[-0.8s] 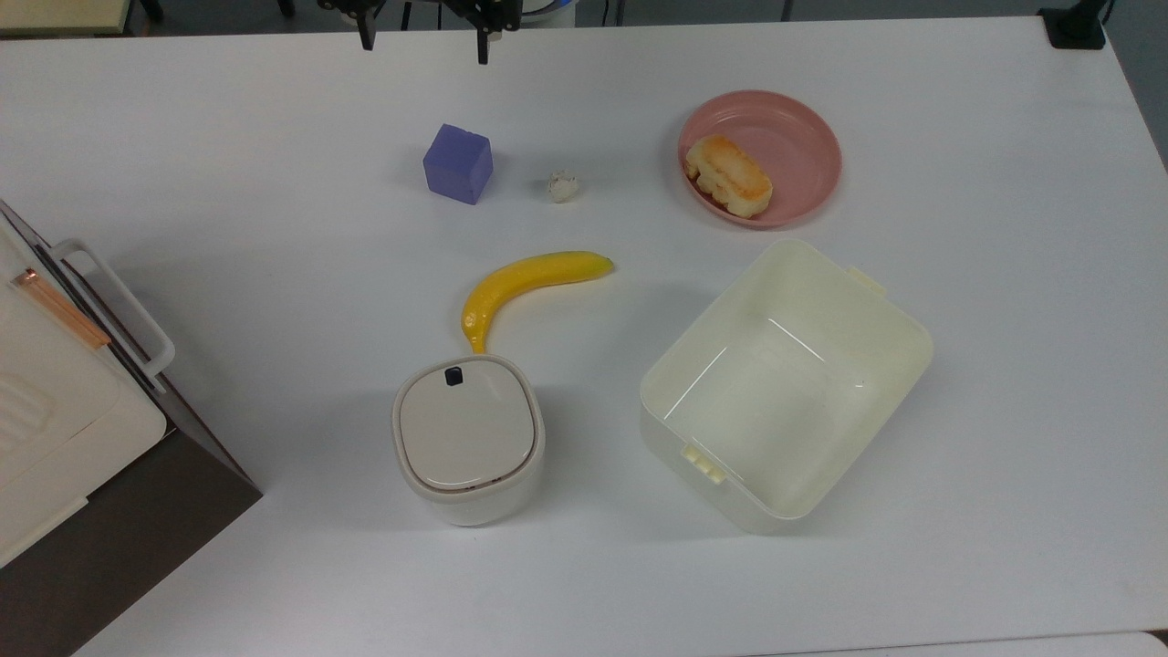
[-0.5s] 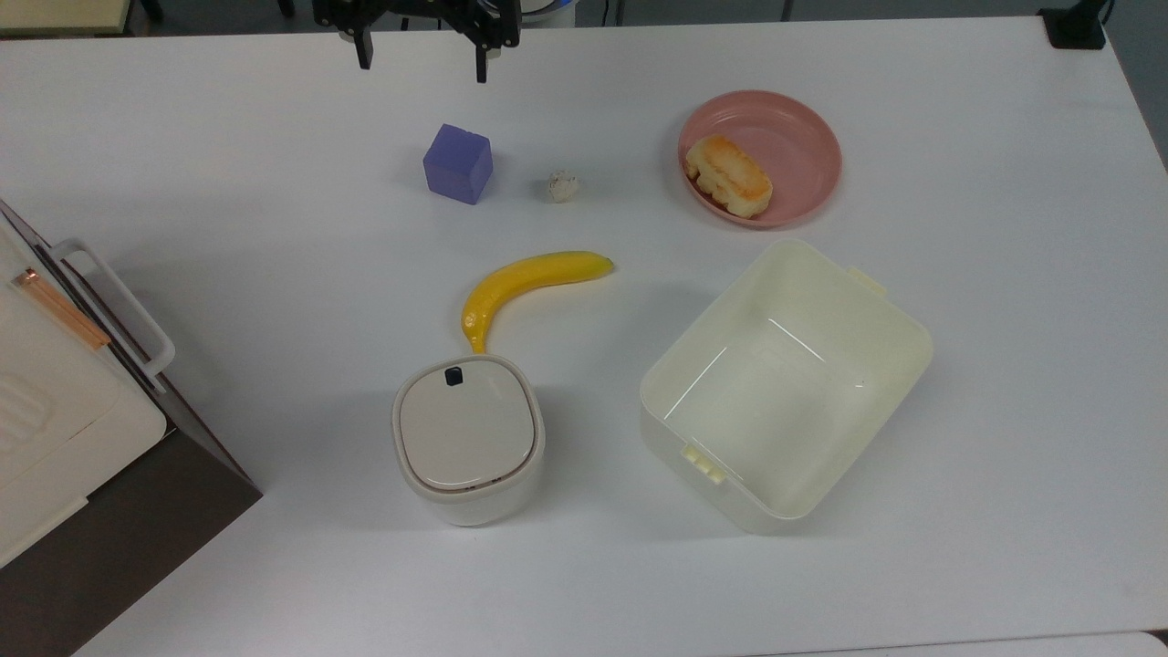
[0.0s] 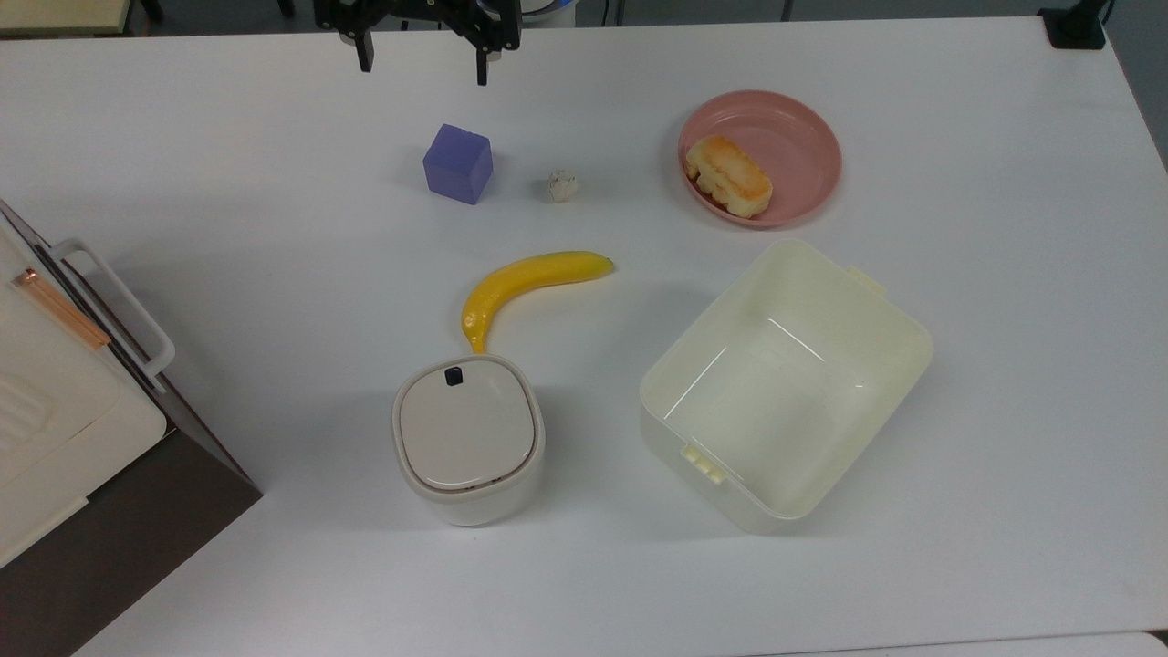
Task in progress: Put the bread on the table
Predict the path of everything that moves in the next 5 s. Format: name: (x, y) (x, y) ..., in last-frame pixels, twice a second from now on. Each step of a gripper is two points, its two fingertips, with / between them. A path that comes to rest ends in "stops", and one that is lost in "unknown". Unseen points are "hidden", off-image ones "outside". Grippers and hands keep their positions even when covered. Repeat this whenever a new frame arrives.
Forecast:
gripper: (373, 65)/(477, 78) (373, 66)/(477, 77) (373, 66)/(477, 77) (375, 61)/(478, 69) (379, 59)/(482, 66) (386, 61)/(488, 65) (461, 60)/(556, 52) (624, 57)/(696, 30) (704, 108)/(762, 86) (703, 139)/(759, 118) (685, 154)/(739, 134)

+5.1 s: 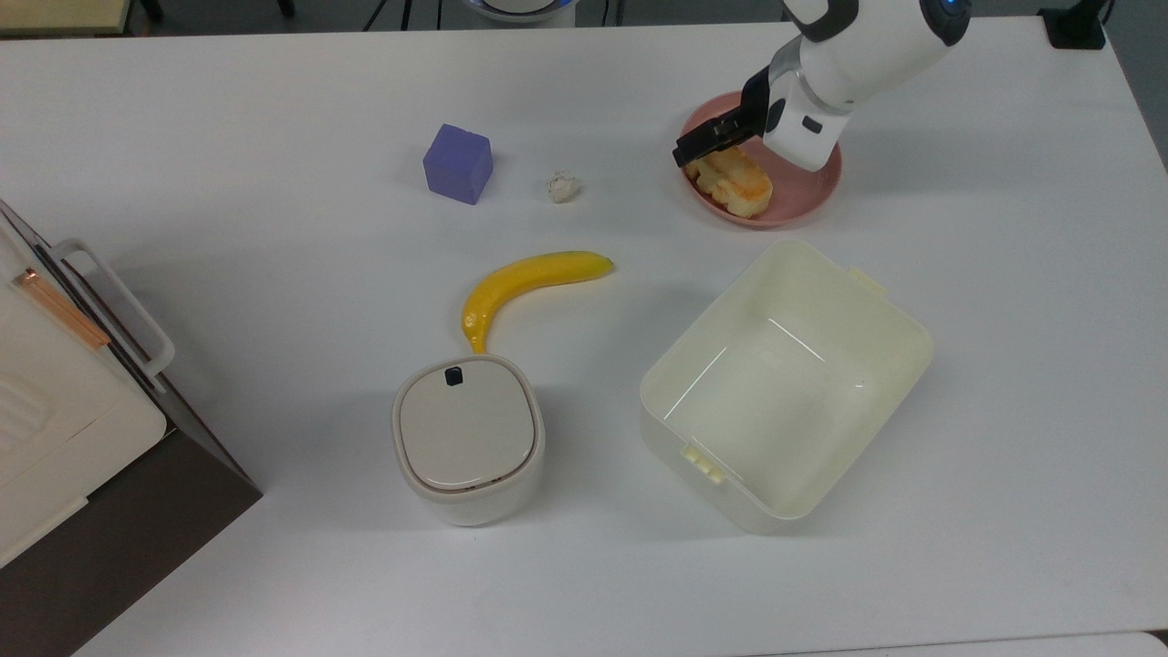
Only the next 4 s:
toasted bread roll: (728, 175) (723, 181) (730, 169) (722, 152) (623, 193) (636, 198) (637, 208) stops
yellow banana: (522, 283) (522, 283) (522, 283) (522, 283) (522, 283) (527, 326) (520, 363) stops
gripper: (682, 157)/(736, 137) (686, 161)/(719, 148) (708, 155)/(716, 152) (699, 121)/(706, 118) (603, 161)/(611, 159) (588, 173)/(634, 162) (525, 169)/(610, 165) (420, 86)/(520, 95) (372, 38)/(475, 51)

